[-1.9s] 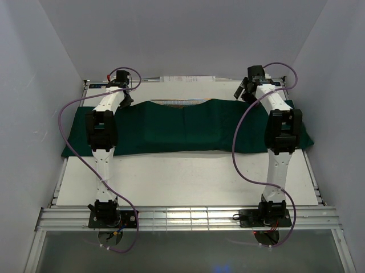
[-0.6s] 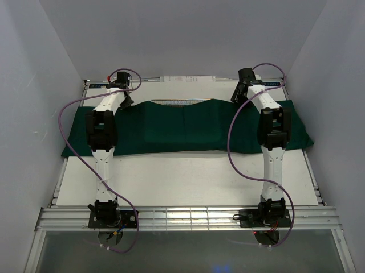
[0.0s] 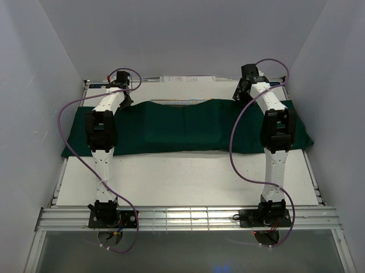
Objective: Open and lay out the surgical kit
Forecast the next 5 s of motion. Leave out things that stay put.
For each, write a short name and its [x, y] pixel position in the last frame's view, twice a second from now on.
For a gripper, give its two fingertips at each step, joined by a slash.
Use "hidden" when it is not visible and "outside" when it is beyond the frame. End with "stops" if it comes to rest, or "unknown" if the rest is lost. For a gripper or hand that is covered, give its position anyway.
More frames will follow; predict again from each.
robot's right gripper: [238, 101]/[248, 105] [238, 106]/[246, 110] [243, 108]/[251, 112] [246, 108]/[250, 110] [248, 109]/[248, 109] [251, 100]/[251, 100] stops

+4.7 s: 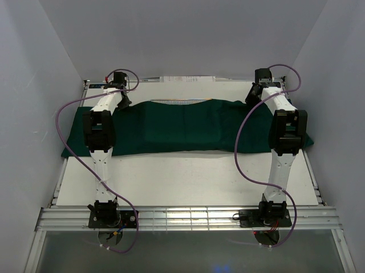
dark green surgical cloth: [187, 128] [187, 127] [187, 128] [187, 129] [188, 133] [188, 141] [188, 150] [187, 158] stops
robot's left gripper: [123, 110]/[123, 110] [121, 109]/[121, 109] [117, 104]/[117, 104] [111, 111]/[111, 111] [105, 139]/[105, 139] [97, 159]/[97, 159] [83, 167]/[85, 164] [68, 167]/[81, 150] [103, 138]/[117, 126] [96, 121]/[107, 110] [96, 118]/[106, 109]
robot's right gripper: [249, 105]/[249, 105] [252, 102]/[252, 102] [256, 104]/[256, 104] [259, 116]/[259, 116] [258, 149]/[258, 149] [263, 166]/[263, 166] [270, 172]/[280, 177] [260, 157]/[279, 165] [249, 138]/[267, 148] [259, 120]/[272, 129] [265, 116]/[278, 122]

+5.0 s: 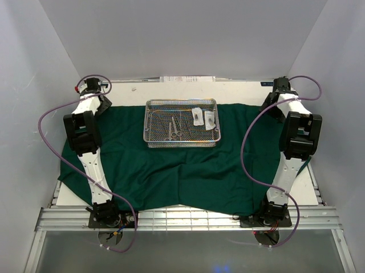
dark green surgical cloth: [187, 159] [187, 159] [186, 159] [185, 157] [184, 150] [184, 148] [185, 148] [185, 148] [185, 148] [185, 149] [189, 153]
wire mesh instrument tray: [181, 123] [181, 123] [181, 123] [180, 121] [179, 116] [179, 114] [179, 114] [179, 114] [179, 114] [179, 114] [183, 115]
robot's left gripper: [96, 118]/[106, 109] [95, 117]/[105, 110] [101, 113]/[101, 113] [100, 108]/[100, 108] [100, 104]/[100, 104] [96, 106]/[106, 98] [91, 120]/[103, 110] [91, 129]/[102, 117] [96, 136]/[110, 125] [99, 141]/[113, 130] [99, 141]/[113, 130]
robot's right gripper: [265, 115]/[278, 122] [265, 117]/[277, 122] [270, 117]/[270, 118] [267, 110]/[267, 110] [265, 104]/[265, 104] [264, 98]/[271, 101] [266, 105]/[276, 110] [253, 136]/[263, 140] [250, 142]/[257, 144] [252, 145]/[253, 146] [281, 156]/[281, 156]

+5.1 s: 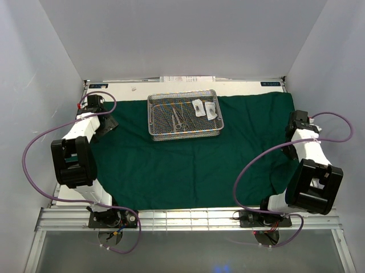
robot's left gripper: [98, 141]/[113, 130] [102, 144]/[115, 134] [102, 144]/[116, 135] [102, 141]/[116, 131] [100, 134]/[113, 124] [96, 134]/[108, 124] [84, 138]/[99, 129] [83, 160]/[96, 152] [85, 157]/[94, 150] [90, 154]/[91, 153] [86, 158]/[86, 158]
robot's right gripper: [291, 159]/[291, 159] [312, 182]/[312, 182] [325, 180]/[329, 187] [275, 140]/[287, 148] [259, 144]/[270, 152] [257, 139]/[268, 145] [245, 125]/[258, 129] [237, 127]/[250, 130] [235, 129]/[248, 132] stops

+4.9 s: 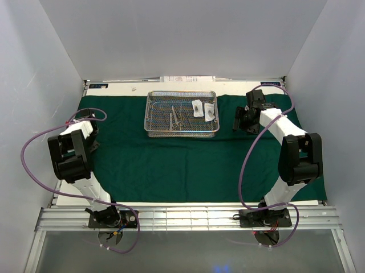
robot's left gripper: [87, 158]/[87, 158] [68, 169]/[68, 169] [48, 187]/[53, 171] [66, 145]/[76, 129] [91, 112]/[102, 100] [105, 106]/[117, 96] [104, 106]/[116, 97] [101, 105]/[113, 96] [99, 103]/[111, 94] [99, 100]/[111, 92] [99, 111]/[111, 101]
robot's right gripper: [234, 131]/[246, 134] [232, 131]/[244, 134] [230, 130]/[242, 133] [243, 115]/[255, 119] [250, 104]/[261, 107] [229, 103]/[240, 103] [221, 103]/[230, 103] [224, 102]/[226, 102] [225, 100]/[227, 100] [228, 98]/[233, 98] [235, 97]/[245, 99]

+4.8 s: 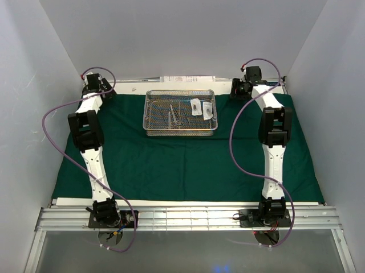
robot's left gripper: [100, 103]/[113, 95] [96, 131]/[108, 119] [97, 159]/[110, 147] [92, 172]/[103, 158] [88, 170]/[99, 156] [79, 156]/[90, 141] [78, 158]/[89, 143] [76, 160]/[87, 145] [79, 155]/[89, 140] [95, 138]/[110, 126] [102, 136]/[117, 126]
robot's right gripper: [230, 98]/[239, 99] [244, 103]/[254, 106] [239, 126]/[250, 129] [212, 146]/[223, 143] [196, 166]/[204, 158] [194, 187]/[201, 177] [197, 193]/[204, 183] [198, 189]/[208, 177] [229, 143]/[244, 142] [214, 103]/[225, 103] [194, 101]/[202, 100]

